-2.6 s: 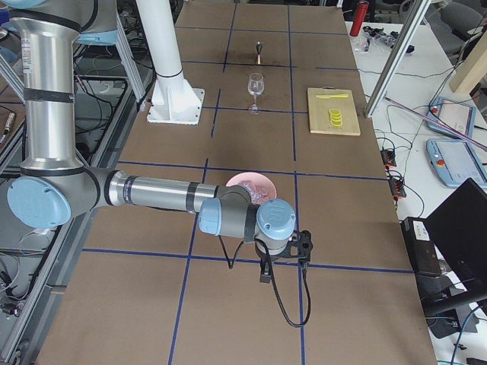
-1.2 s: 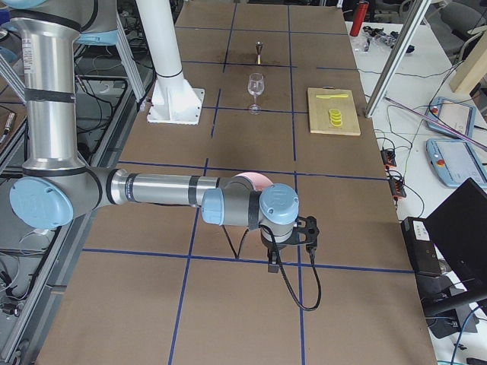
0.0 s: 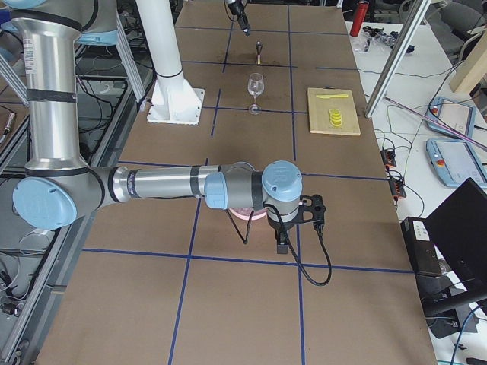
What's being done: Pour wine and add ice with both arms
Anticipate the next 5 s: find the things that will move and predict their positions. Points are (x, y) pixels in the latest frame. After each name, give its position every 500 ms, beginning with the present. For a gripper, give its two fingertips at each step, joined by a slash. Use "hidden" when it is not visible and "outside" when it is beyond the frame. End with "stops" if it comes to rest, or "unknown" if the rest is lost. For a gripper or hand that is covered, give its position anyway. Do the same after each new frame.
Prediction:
steel jigger: (259, 53) (259, 53) (259, 53) (259, 53) (259, 53) (259, 53) (259, 52) (259, 51) (260, 50) (265, 42) (271, 35)
robot's left gripper: (249, 30)/(248, 35) (246, 41)/(246, 48) (249, 44)/(250, 52) (254, 49)/(255, 56) (257, 50)/(258, 57) (258, 53)/(259, 59) (259, 52)/(260, 57) (260, 52)/(261, 56) (262, 51)/(262, 53) (266, 44)/(267, 46) (273, 36)/(273, 38)
robot's right gripper: (281, 218)/(282, 246) (286, 199)/(286, 226) (286, 171)/(282, 195) (280, 155)/(275, 177) (277, 151)/(271, 172) (275, 151)/(269, 172) (275, 151)/(269, 171) (274, 150)/(269, 171) (273, 151)/(267, 172) (269, 153)/(264, 174) (261, 163)/(259, 183)

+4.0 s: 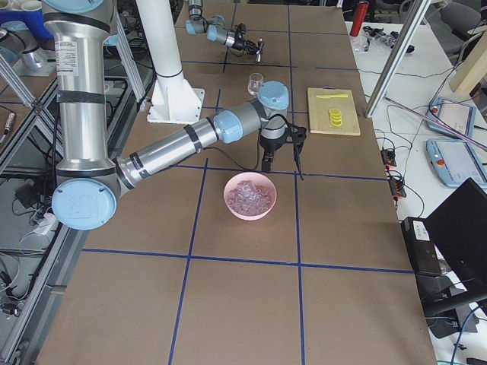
steel jigger: (259, 50) (265, 43) (271, 35) (278, 29) (285, 23) (287, 28) (281, 39) (274, 51) (268, 58) (264, 61) (263, 62)
robot's left gripper: (261, 51)/(262, 53) (266, 45)/(267, 46) (272, 37)/(273, 38) (280, 27)/(280, 29) (288, 23)/(288, 25) (290, 29)/(289, 32) (286, 43)/(285, 46) (277, 55)/(276, 58) (270, 61)/(268, 64) (267, 64)/(265, 67) (267, 64)/(265, 68)
robot's right gripper: (273, 151)/(267, 172) (269, 153)/(264, 173) (262, 162)/(259, 182) (255, 169)/(253, 188) (253, 175)/(250, 194) (255, 179)/(252, 198) (256, 177)/(254, 196) stops

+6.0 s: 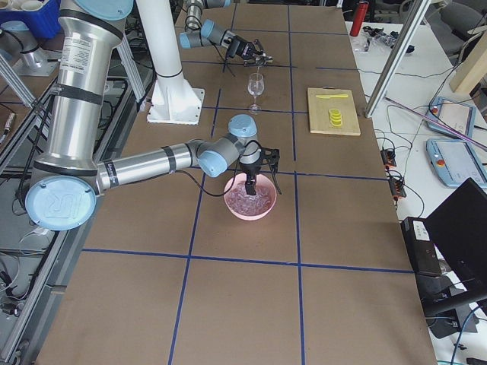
steel jigger: (263, 60) (264, 58) (265, 56) (265, 55) (264, 55) (264, 55) (263, 55) (264, 52) (266, 44) (267, 37) (267, 35)
robot's left gripper: (269, 61)/(267, 65) (270, 58)/(268, 62) (271, 55)/(269, 59) (270, 54)/(269, 58) (268, 55)/(267, 59) (268, 52)/(266, 56) (267, 55)/(265, 59) (271, 56)/(269, 59) (274, 49)/(272, 52) (271, 37)/(269, 40) (271, 37)/(269, 39)

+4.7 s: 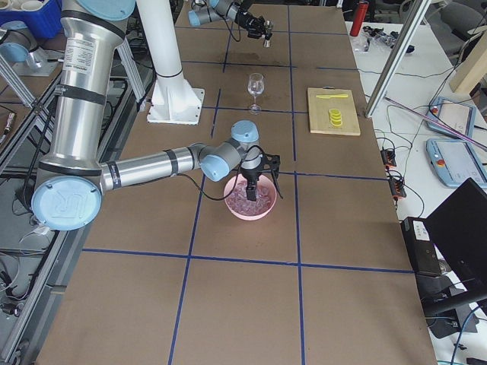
steel jigger: (268, 34) (267, 35) (266, 37) (265, 40) (264, 42) (264, 44) (264, 46) (263, 48) (262, 49) stops
clear ice cube: (251, 200) (251, 200) (251, 200) (251, 200) (254, 195) (257, 189) (261, 178) (266, 161) (269, 150) (273, 140) (274, 135)
robot's left gripper: (271, 36)/(269, 39) (271, 37)/(269, 40) (270, 39)/(268, 42) (268, 42)/(266, 44) (267, 43)/(265, 45) (267, 46)/(265, 48) (267, 49)/(266, 50) (265, 49)/(264, 51) (263, 50)/(263, 52) stops
robot's right gripper: (256, 181)/(253, 200) (253, 184)/(251, 203) (251, 188)/(249, 205) (250, 190)/(248, 204) (250, 194)/(249, 200) (252, 188)/(251, 193) (259, 178)/(258, 184) (263, 160)/(263, 166) (268, 143)/(268, 149) (271, 136)/(271, 142) (272, 133)/(272, 140)

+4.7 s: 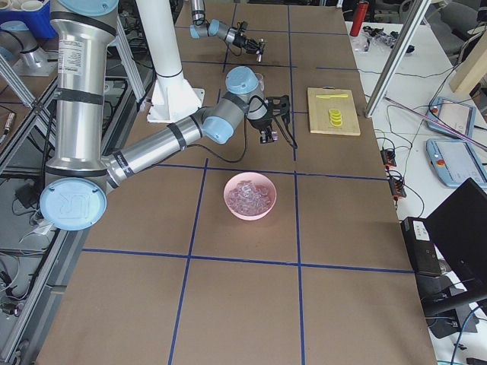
clear ice cube: (274, 136) (275, 135) (275, 134) (275, 133) (276, 128) (278, 123) (278, 111) (273, 91) (268, 78) (264, 72) (261, 70)
robot's left gripper: (262, 52)/(262, 54) (262, 53)/(262, 55) (262, 53)/(261, 56) (262, 53)/(261, 56) (259, 53)/(256, 60) (256, 55)/(253, 62) (252, 48)/(248, 55) (247, 46)/(241, 52) (240, 45)/(234, 50) (236, 43)/(230, 47) (236, 40)/(230, 44)
robot's right gripper: (271, 134)/(271, 141) (272, 133)/(272, 139) (272, 133)/(272, 139) (272, 132)/(272, 138) (274, 127)/(274, 133) (276, 121)/(276, 127) (275, 109)/(275, 115) (271, 88)/(271, 95) (264, 75)/(263, 81) (262, 68)/(262, 73) (257, 68)/(257, 74)

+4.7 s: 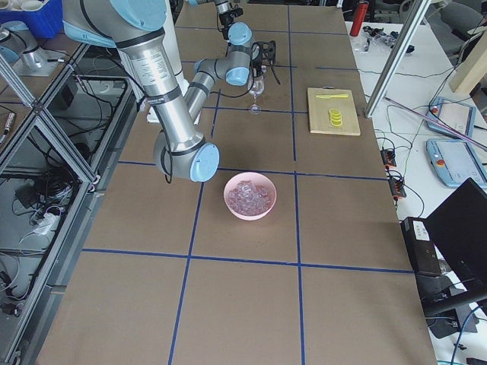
clear ice cube: (263, 69) (259, 70) (256, 71) (255, 77) (256, 86) stops
robot's left gripper: (236, 42)/(230, 46) (236, 40)/(230, 43) (236, 39)/(230, 43) (235, 38)/(230, 41) (235, 36)/(230, 39) (232, 33)/(227, 35) (229, 31)/(224, 33) (238, 26)/(232, 29) (259, 13)/(252, 20) (277, 1)/(271, 9) outside/(279, 5)
robot's right gripper: (261, 68)/(260, 73) (256, 69)/(255, 74) (253, 69)/(252, 75) (252, 69)/(251, 75) (252, 64)/(250, 77) (254, 58)/(250, 76) (263, 57)/(258, 75) (274, 74)/(270, 93) (280, 94)/(280, 110) (290, 113)/(292, 129) (303, 145)/(308, 163)

